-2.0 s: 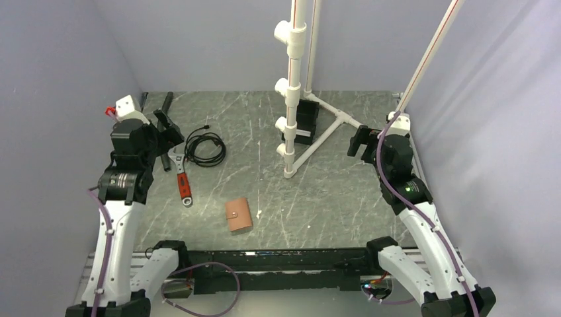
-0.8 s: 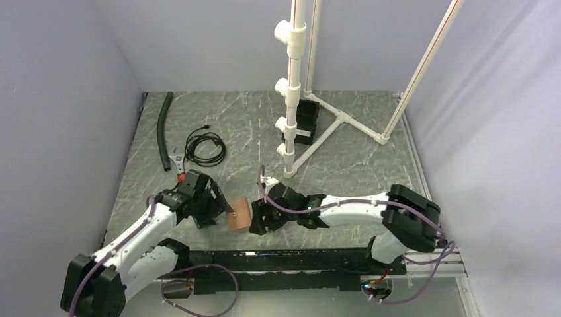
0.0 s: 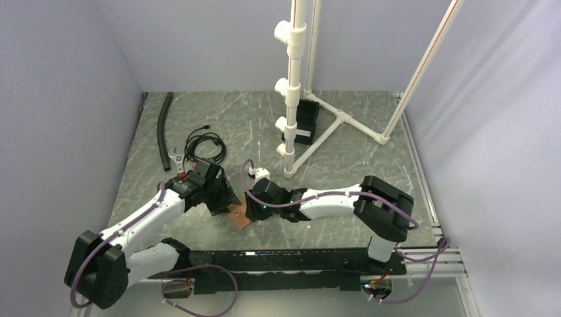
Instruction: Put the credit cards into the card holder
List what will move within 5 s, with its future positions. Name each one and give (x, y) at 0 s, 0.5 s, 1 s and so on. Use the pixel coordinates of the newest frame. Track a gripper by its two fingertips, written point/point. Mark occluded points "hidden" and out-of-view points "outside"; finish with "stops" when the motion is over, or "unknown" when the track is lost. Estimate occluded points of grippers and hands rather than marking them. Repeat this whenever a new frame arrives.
robot's left gripper: (229, 210)/(240, 203) (234, 213)/(241, 209) (237, 213)/(238, 212) (236, 209)/(237, 209) (238, 207)/(238, 207) (238, 200)/(238, 200) (217, 204)/(217, 204) (213, 216)/(213, 216) (222, 219)/(222, 219) (233, 217)/(233, 217) (220, 224)/(229, 214)
robot's right gripper: (247, 214)/(255, 211) (247, 214)/(254, 211) (248, 214)/(255, 211) (242, 221)/(256, 207) (239, 220)/(259, 206) (251, 208)/(272, 206) (251, 218)/(263, 216) (244, 214)/(259, 214) (240, 214)/(255, 215) (221, 207)/(235, 207) (256, 211)/(271, 209)

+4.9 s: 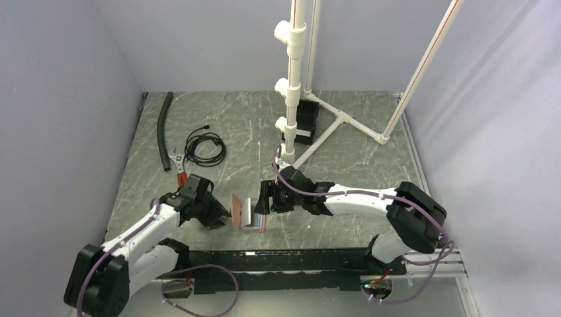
robot's left gripper: (223, 222)/(230, 215) (223, 199)/(234, 189) (246, 212)/(248, 211) (233, 227)/(233, 227) (241, 227)/(241, 227) (250, 224)/(250, 224) (253, 224)/(253, 224) (253, 223)/(253, 223) (253, 223)/(253, 223) (242, 225)/(250, 219) (222, 225)/(236, 215)
robot's right gripper: (255, 210)/(270, 208) (266, 209)/(278, 208) (268, 210)/(277, 210) (263, 212)/(271, 213) (253, 210)/(261, 212) (253, 212)/(263, 214) (259, 212)/(266, 213) (262, 207)/(267, 208) (264, 208)/(265, 208) (270, 209)/(271, 209) (260, 210)/(260, 210)

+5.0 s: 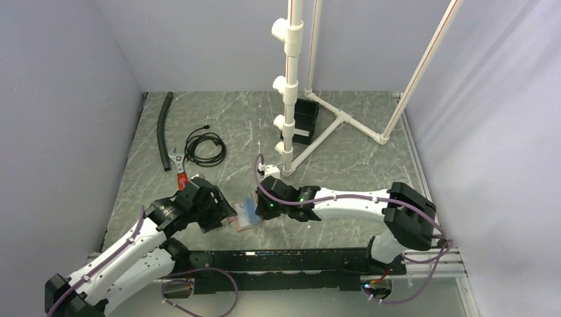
robot's left gripper: (222, 223)/(236, 213) (236, 217)/(247, 210) (241, 220)/(247, 216) (235, 222)/(240, 220) (236, 222)/(239, 220) (239, 225)/(241, 223) (240, 225)/(241, 223) (217, 221)/(232, 212) (216, 173)/(238, 171) (218, 180)/(240, 179) (219, 188)/(241, 184)
robot's right gripper: (258, 211)/(259, 211) (265, 210)/(265, 210) (277, 214)/(285, 213) (267, 213)/(282, 207) (255, 211)/(259, 209) (256, 218)/(261, 215) (254, 219)/(258, 218) (284, 191)/(293, 189) (319, 145)/(336, 148) (306, 129)/(321, 114) (302, 121)/(310, 108)

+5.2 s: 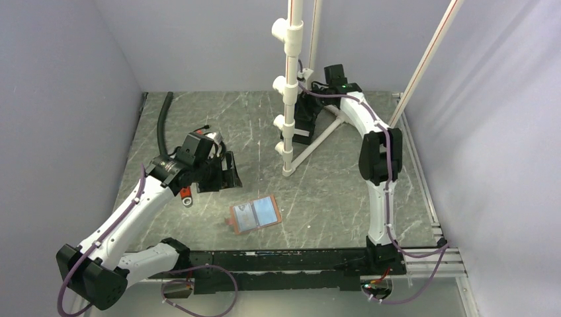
black credit card: hidden hidden hidden hidden hidden hidden hidden hidden hidden (311, 154) (273, 217)
robot's left gripper: (220, 188)/(241, 184) (220, 189)/(241, 185) (221, 191)/(242, 187) (221, 192)/(242, 188) (222, 192)/(242, 189) (223, 193)/(243, 190) (224, 192)/(244, 189) (225, 192)/(245, 189) (226, 200)/(246, 196) (228, 208)/(247, 202) (225, 220)/(243, 214)
robot's right gripper: (296, 118)/(304, 108) (283, 133)/(292, 122) (287, 136)/(295, 127) (291, 140)/(296, 133) (290, 142)/(296, 136) (290, 141)/(295, 137) (290, 140)/(294, 136) (292, 139)/(294, 137) (296, 126)/(296, 126) (334, 147)/(334, 147) (278, 214)/(278, 214)

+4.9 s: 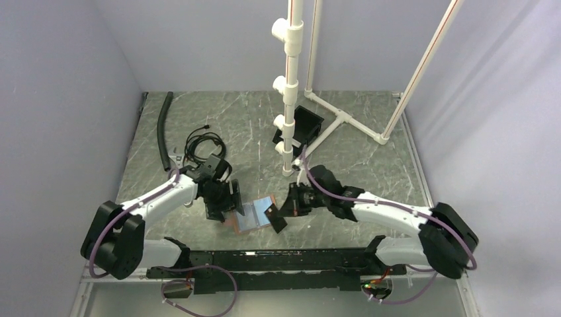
black credit card: (275, 218) (257, 212) (256, 213) (259, 215) (257, 215) (255, 212) (255, 211) (255, 210) (254, 210) (253, 211) (250, 213)
robot's left gripper: (225, 219)/(243, 213) (227, 226)/(239, 221) (227, 226)/(239, 221) (227, 226)/(239, 221) (227, 226)/(239, 221) (227, 226)/(239, 220) (227, 226)/(239, 220) (227, 226)/(239, 221) (227, 227)/(239, 221) (227, 226)/(238, 220) (225, 225)/(231, 222)
robot's right gripper: (278, 214)/(279, 213) (260, 209)/(260, 209) (259, 210)/(259, 210) (261, 211)/(262, 211) (260, 212)/(261, 212) (258, 208)/(258, 208) (257, 206)/(258, 206) (257, 206)/(258, 206) (257, 207)/(257, 207) (255, 210)/(257, 210) (254, 214)/(259, 213)

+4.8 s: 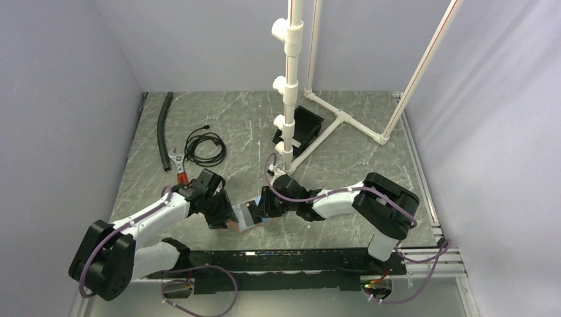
robot's left gripper: (227, 226)/(237, 220) (225, 226)/(228, 224) (226, 225)/(228, 224) (226, 225)/(228, 224) (225, 226)/(229, 224) (216, 225)/(228, 218) (216, 213)/(232, 205) (218, 216)/(236, 207) stops
robot's right gripper: (255, 213)/(259, 213) (252, 215)/(255, 214) (244, 217)/(248, 216) (247, 219)/(254, 218) (241, 220)/(253, 217) (277, 190)/(299, 183) (327, 137)/(348, 143) (304, 121)/(318, 120) (285, 130)/(297, 127) (282, 141)/(294, 137) (283, 142)/(291, 139)

